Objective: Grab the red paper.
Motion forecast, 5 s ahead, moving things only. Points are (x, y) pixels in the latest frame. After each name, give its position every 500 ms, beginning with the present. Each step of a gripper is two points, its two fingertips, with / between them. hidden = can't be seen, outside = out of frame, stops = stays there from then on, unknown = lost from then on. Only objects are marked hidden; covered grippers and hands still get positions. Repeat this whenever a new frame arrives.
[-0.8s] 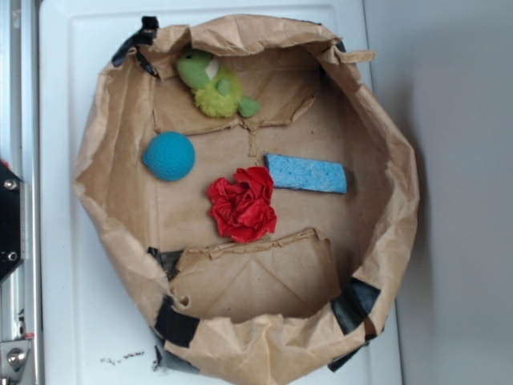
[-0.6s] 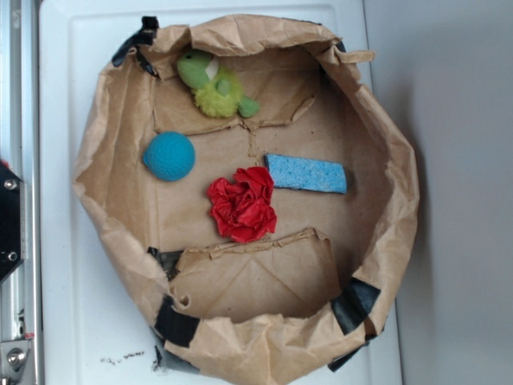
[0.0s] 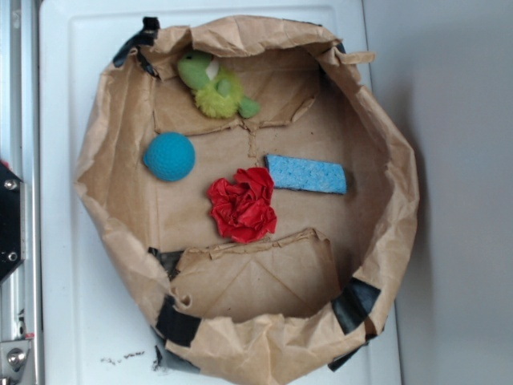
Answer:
crumpled red paper: (243, 205) (243, 205) (243, 205) hidden (243, 205) (243, 205) (243, 205) (258, 207) (282, 212) (314, 225) hidden
black robot gripper: outside outside (120, 201)/(116, 269) (240, 195)/(236, 263) (345, 184)/(341, 253) (335, 151)/(331, 223) (248, 144)/(244, 213) (237, 164)/(224, 226) (252, 182)/(244, 243) (279, 198)/(275, 256) (308, 182)/(294, 242)

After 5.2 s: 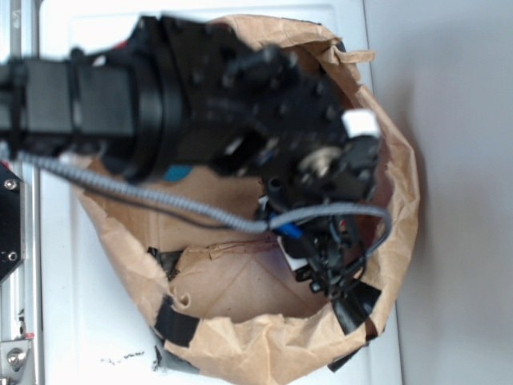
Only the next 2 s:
black robot gripper: (319, 172)/(301, 234) (317, 166)/(321, 228) (317, 172)/(321, 229) (320, 171)/(321, 224) (321, 171)/(321, 221)

